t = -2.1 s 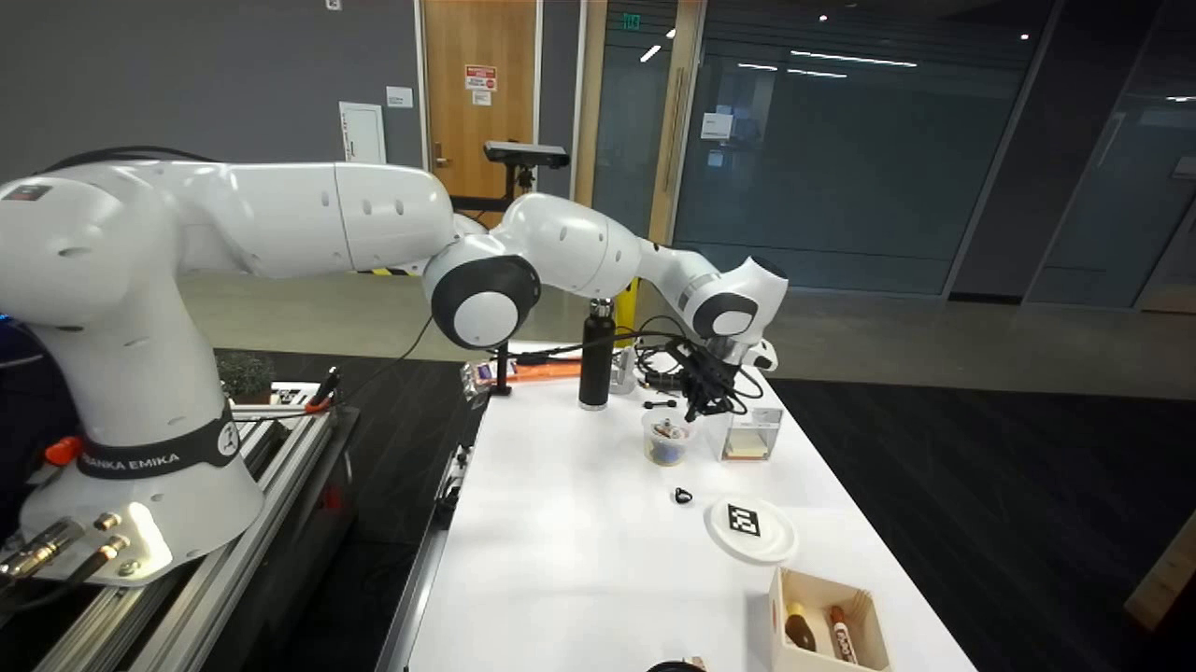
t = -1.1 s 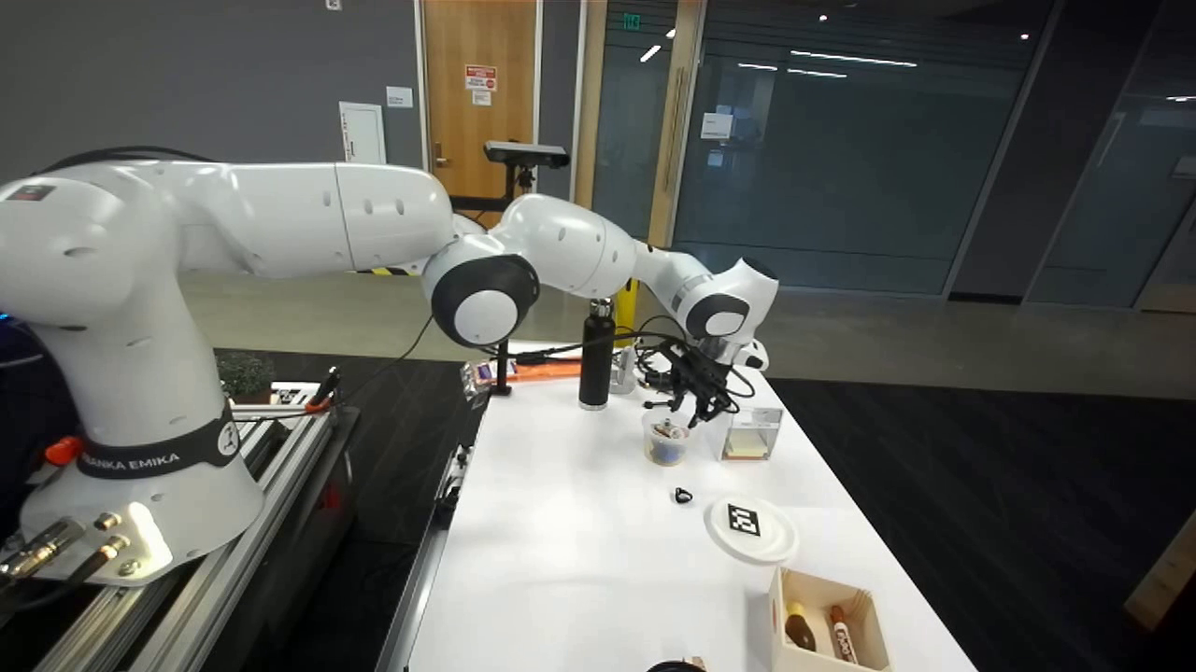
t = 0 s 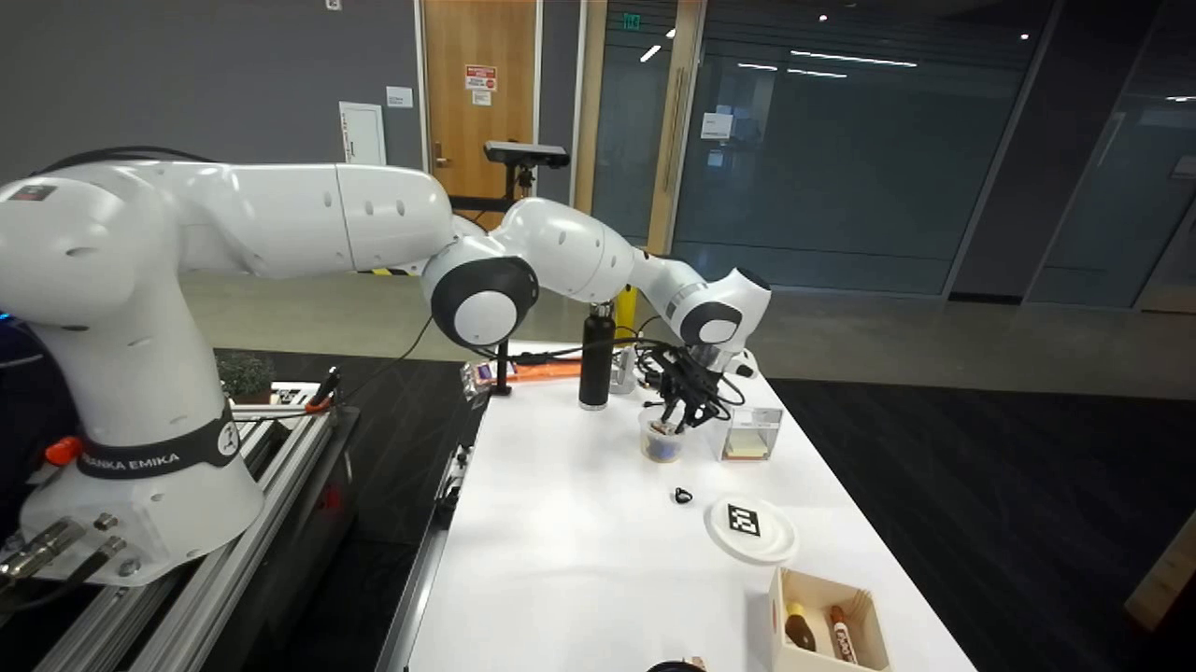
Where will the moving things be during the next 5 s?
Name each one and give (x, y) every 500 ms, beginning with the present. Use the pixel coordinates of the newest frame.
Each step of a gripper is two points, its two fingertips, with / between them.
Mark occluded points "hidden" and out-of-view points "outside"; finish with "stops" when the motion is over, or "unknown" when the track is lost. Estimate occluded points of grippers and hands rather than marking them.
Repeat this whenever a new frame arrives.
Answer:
gripper: (679, 434)/(667, 421) (674, 435)/(658, 421) (671, 444)/(649, 424) (659, 438)/(654, 433) (660, 437)/(655, 432) (670, 442)/(648, 423) (681, 446)/(651, 420) (671, 441)/(652, 425) (668, 440)/(651, 425) (667, 448)/(642, 425) (659, 446)/(649, 436)

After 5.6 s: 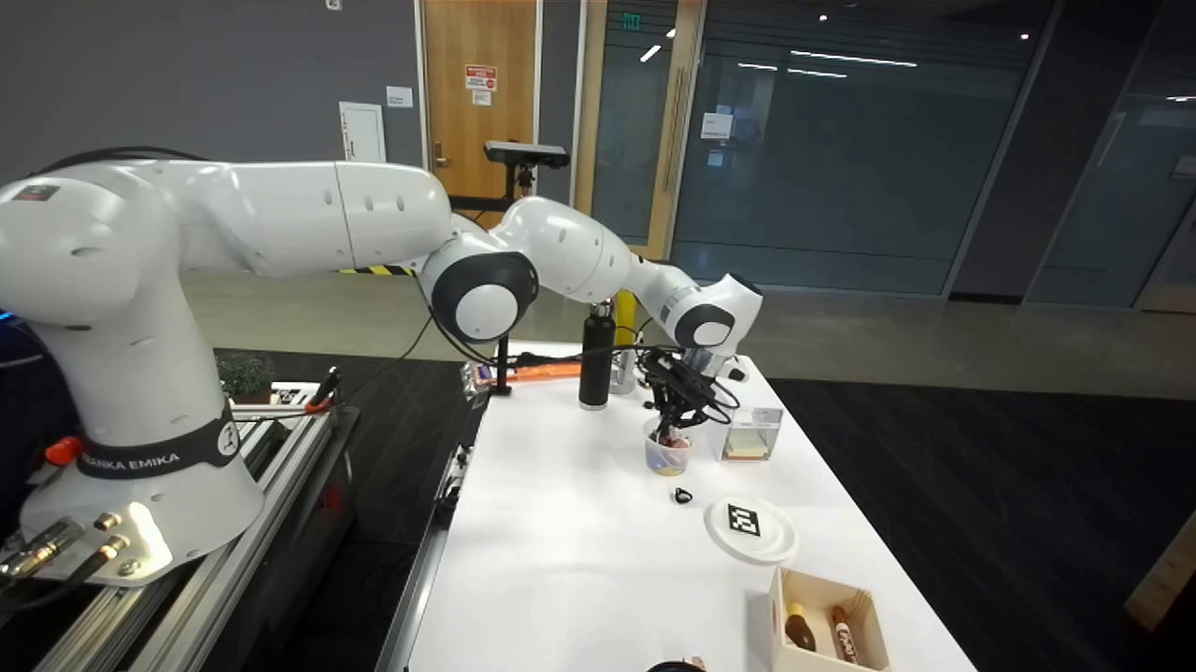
red toy salami slice: (669, 444) (674, 439) (680, 433) (686, 426) (706, 416) (730, 424) (743, 457) (741, 489) (736, 505) stops
clear plastic cup with toy food: (667, 446) (673, 446) (680, 446) (688, 445) stops
gripper: (664, 436)/(662, 434) (676, 426)/(674, 425) (682, 416)/(680, 415) (683, 412)/(681, 411) (697, 391)/(696, 390) (726, 409)/(724, 408) (743, 439)/(742, 438) (731, 475)/(729, 474) (728, 488)/(726, 487) stops

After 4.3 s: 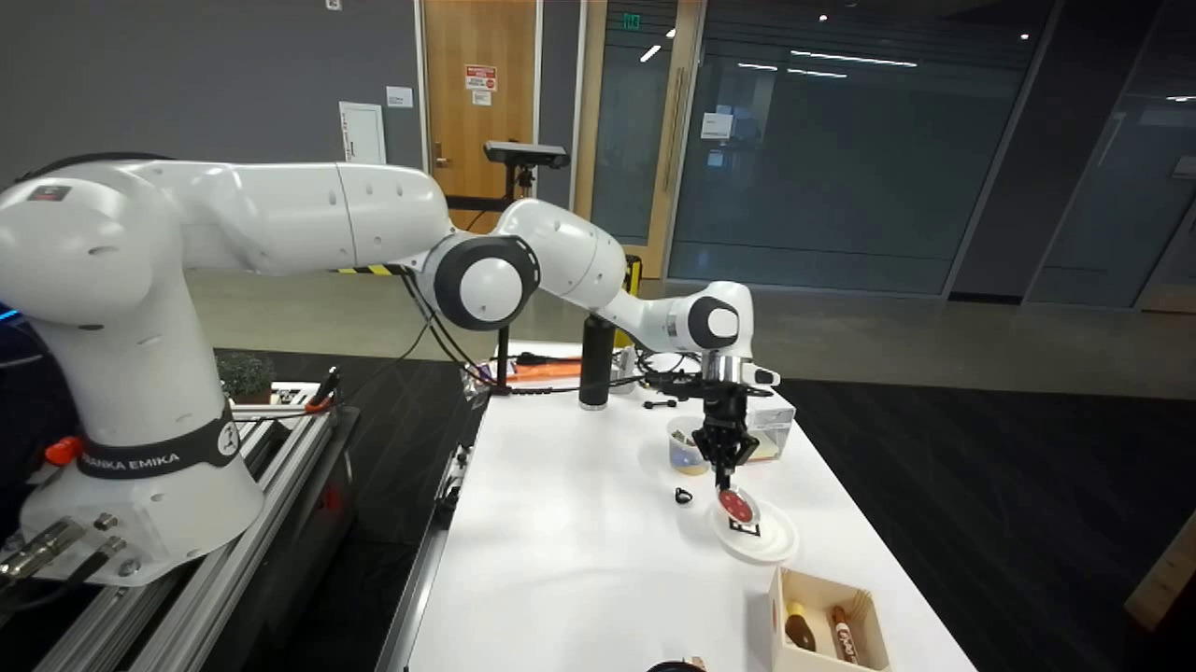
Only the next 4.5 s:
gripper: (726, 488)/(724, 487) (730, 491)/(728, 491) (734, 499)/(732, 499) (741, 500)/(726, 497) (753, 450)/(719, 440) (745, 422)/(710, 401) (812, 427)/(774, 398) (875, 399)/(839, 372) (916, 391)/(888, 365) (936, 358)/(903, 333)

